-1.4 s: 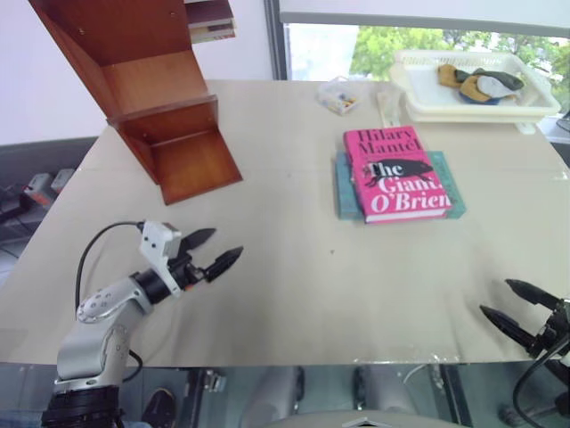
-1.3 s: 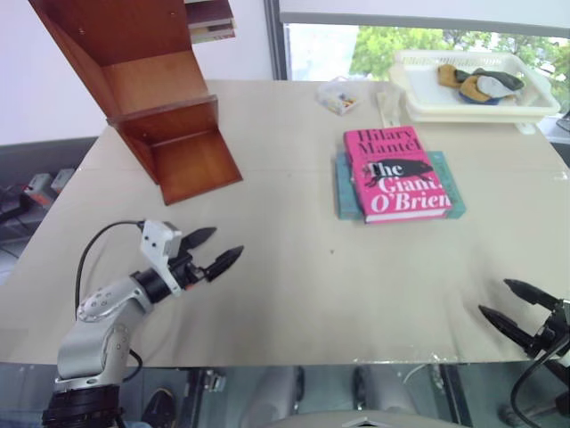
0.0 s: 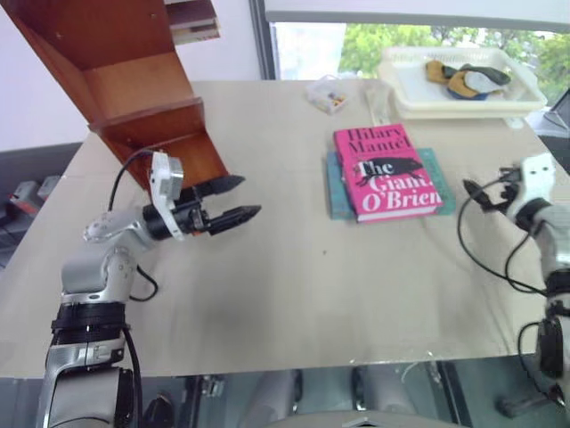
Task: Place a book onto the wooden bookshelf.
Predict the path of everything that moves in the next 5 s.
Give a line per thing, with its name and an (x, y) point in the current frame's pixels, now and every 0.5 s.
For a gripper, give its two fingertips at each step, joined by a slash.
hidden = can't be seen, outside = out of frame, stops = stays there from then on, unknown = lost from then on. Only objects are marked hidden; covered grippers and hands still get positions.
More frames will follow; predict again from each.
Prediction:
pink hardcover book: (386, 171) (376, 171) (366, 171) (351, 173) (344, 173) (345, 173) (347, 172) (357, 174) (354, 186) (358, 187) (359, 187)
left gripper: (245, 178)/(261, 207) (238, 184)/(256, 212) (231, 193)/(251, 220) (230, 195)/(251, 222) (239, 175)/(259, 187) (267, 176)/(287, 180) (306, 200)/(325, 206) (325, 210)/(341, 219) (331, 228)/(343, 243) (335, 233)/(349, 248) (319, 226)/(332, 240)
right gripper: (463, 180)/(500, 169) (429, 178)/(461, 162) (406, 176)/(431, 156) (387, 174)/(411, 154) (418, 188)/(445, 168) (429, 187)/(457, 170) (405, 171)/(431, 158) (397, 177)/(416, 152) (394, 175)/(415, 152) (405, 167)/(435, 145) (426, 168)/(459, 146)

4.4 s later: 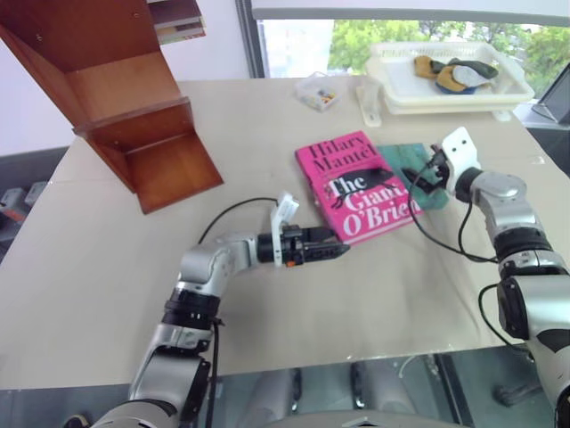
pink hardcover book: (357, 186) (359, 187) (364, 188) (371, 188) (373, 188) (376, 184) (375, 186) (374, 197) (373, 201) (373, 203) (369, 206)
teal book: (382, 178) (385, 179) (388, 181) (393, 183) (395, 184) (395, 185) (395, 188) (395, 193) (395, 195) stops
left gripper: (337, 233)/(351, 247) (329, 234)/(344, 250) (326, 208)/(332, 224) (334, 185)/(331, 204) (342, 174)/(335, 197) (343, 180)/(337, 193) (341, 183)/(336, 196) (342, 187)/(336, 204) (341, 188)/(337, 208) (338, 188)/(337, 210) (336, 193)/(334, 213)
right gripper: (402, 169)/(431, 146) (420, 161)/(452, 139) (425, 203)/(455, 177) (425, 248)/(451, 215) (425, 265)/(450, 229) (423, 264)/(448, 228) (421, 262)/(446, 225) (420, 264)/(445, 228) (421, 266)/(447, 231) (423, 267)/(451, 233) (424, 268)/(452, 235)

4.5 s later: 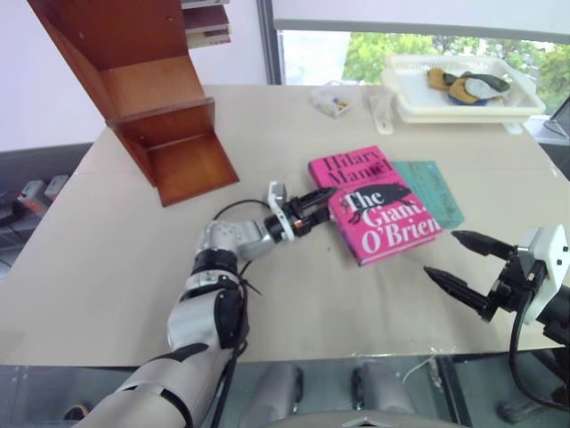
pink hardcover book: (373, 203) (369, 206) (366, 208) (364, 209) (370, 210) (378, 209) (376, 208) (390, 177) (379, 206) (367, 210) (363, 210)
left gripper: (338, 188)/(337, 210) (336, 193)/(334, 213) (335, 199)/(331, 216) (322, 198)/(323, 218) (329, 196)/(329, 217) (335, 202)/(335, 211) (335, 202)/(335, 211) (346, 179)/(344, 189) (338, 203)/(337, 213) (329, 206)/(328, 220) (330, 206)/(327, 219)

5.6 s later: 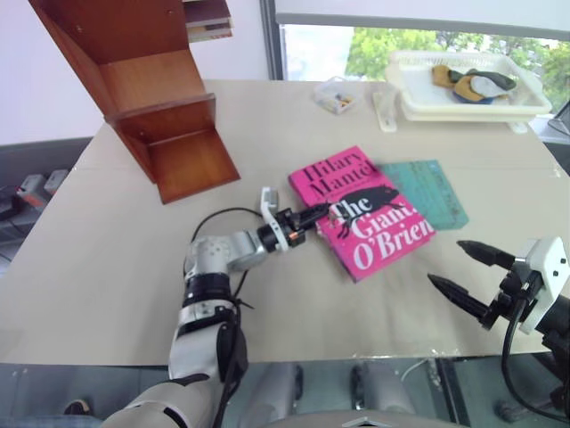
pink hardcover book: (361, 210) (366, 187) (363, 95) (353, 88) (315, 56) (236, 27) (190, 43) (164, 59) (161, 67) (163, 82) (166, 88)
left gripper: (331, 204)/(329, 215) (330, 185)/(329, 197) (348, 104)/(346, 116) (344, 95)/(339, 83) (306, 58)/(303, 44) (239, 20)/(230, 7) (205, 42)/(198, 26) (181, 66)/(177, 49) (177, 74)/(173, 56) (180, 87)/(174, 65) (180, 87)/(171, 60)
right gripper: (427, 275)/(457, 242) (427, 269)/(457, 236) (460, 250)/(484, 215) (519, 206)/(518, 174) (495, 187)/(491, 160) (485, 177)/(482, 151) (487, 178)/(480, 151) (491, 182)/(480, 154) (489, 183)/(482, 154) stops

